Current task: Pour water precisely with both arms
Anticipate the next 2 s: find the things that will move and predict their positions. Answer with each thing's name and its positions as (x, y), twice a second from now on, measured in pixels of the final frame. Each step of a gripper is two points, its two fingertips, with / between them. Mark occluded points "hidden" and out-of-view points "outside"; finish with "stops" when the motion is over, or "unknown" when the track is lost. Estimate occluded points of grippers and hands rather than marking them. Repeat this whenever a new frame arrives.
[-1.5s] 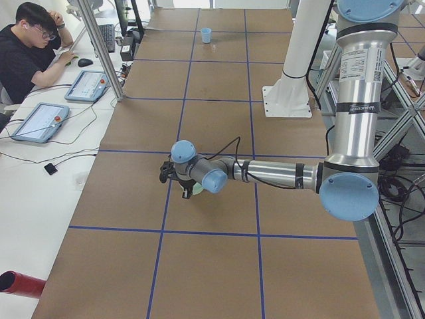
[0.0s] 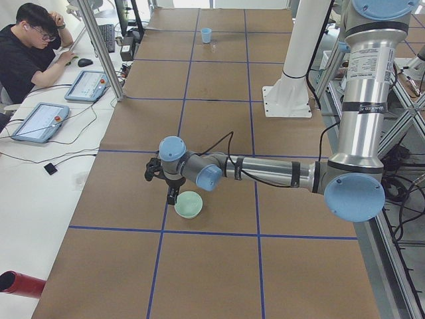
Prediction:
robot's left gripper: (174, 202)/(180, 183) (170, 199)/(177, 179) (178, 233)/(183, 208) (185, 240)/(188, 214) (184, 239)/(188, 213)

